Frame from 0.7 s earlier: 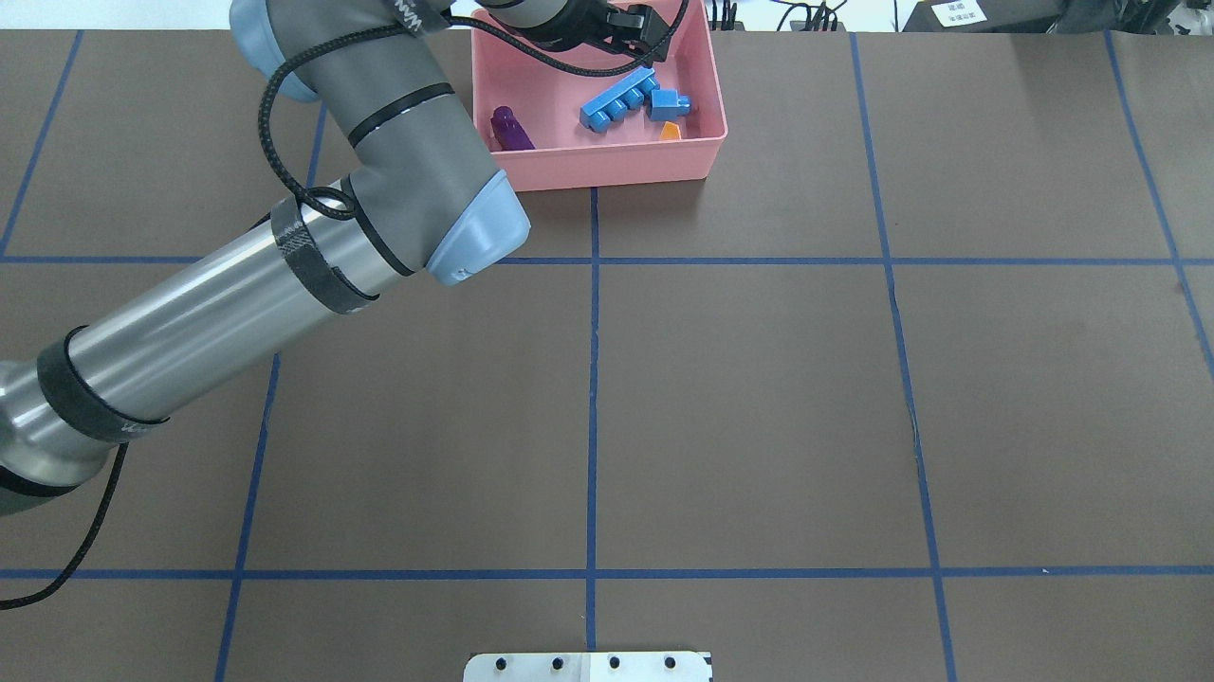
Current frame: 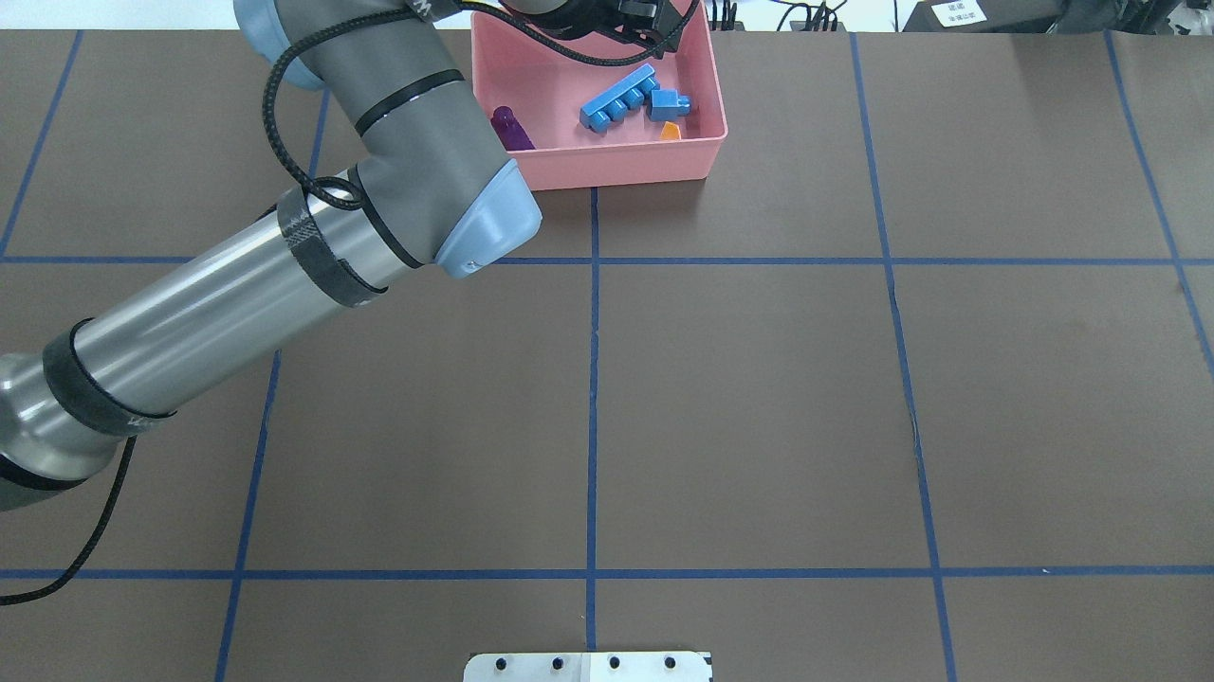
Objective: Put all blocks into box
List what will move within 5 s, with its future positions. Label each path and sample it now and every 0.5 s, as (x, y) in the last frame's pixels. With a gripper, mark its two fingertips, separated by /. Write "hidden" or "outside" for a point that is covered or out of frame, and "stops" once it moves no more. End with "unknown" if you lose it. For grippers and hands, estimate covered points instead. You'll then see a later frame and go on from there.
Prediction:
green block: hidden hidden hidden hidden hidden (1169, 115) (1004, 38) (823, 27) (698, 45) (624, 91) (575, 135)
robot's left gripper: (574, 26)/(657, 44) (571, 23)/(654, 40) (554, 51)/(635, 68) (462, 120)/(532, 151) (322, 143)/(385, 183) (185, 152)/(253, 185) (50, 152)/(124, 181) outside/(24, 168) outside outside outside
robot's right gripper: outside outside outside outside outside (1175, 78)/(1206, 84) outside/(1013, 1) outside/(819, 7) (665, 29)/(690, 38) (611, 57)/(641, 69) (596, 27)/(666, 51)

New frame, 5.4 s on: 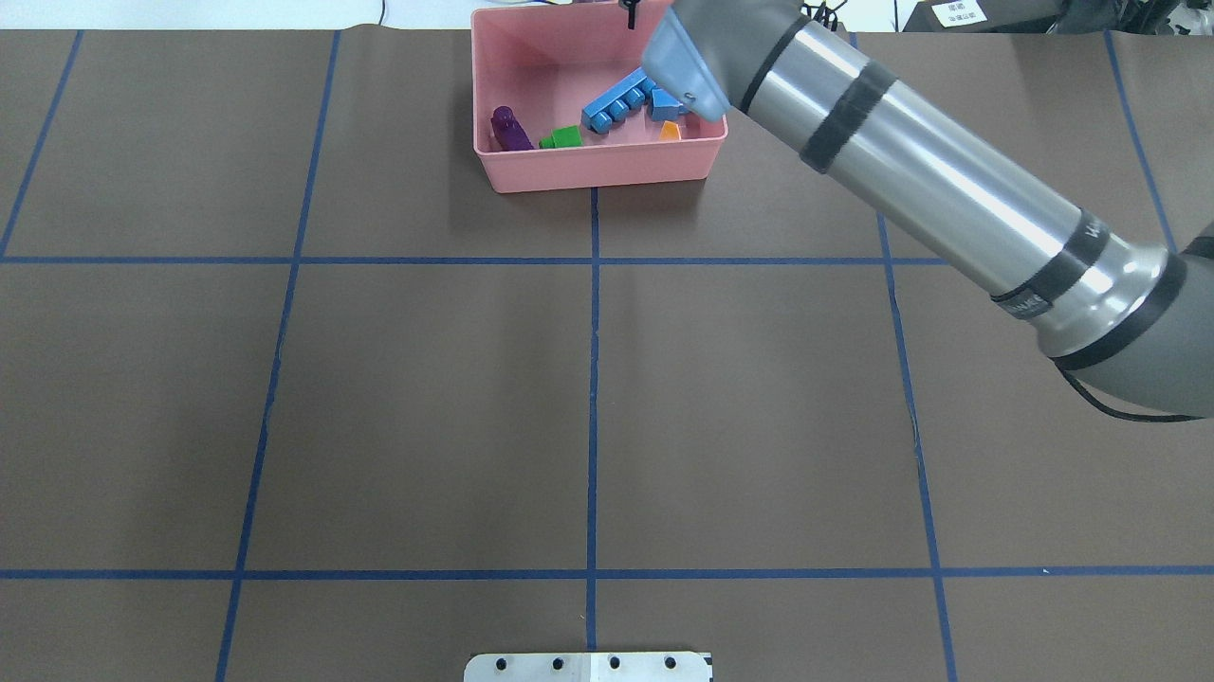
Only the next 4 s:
robot's right gripper: (655, 28)/(732, 45) (842, 57)/(921, 63) (1097, 116)/(1178, 106) outside outside outside outside outside outside

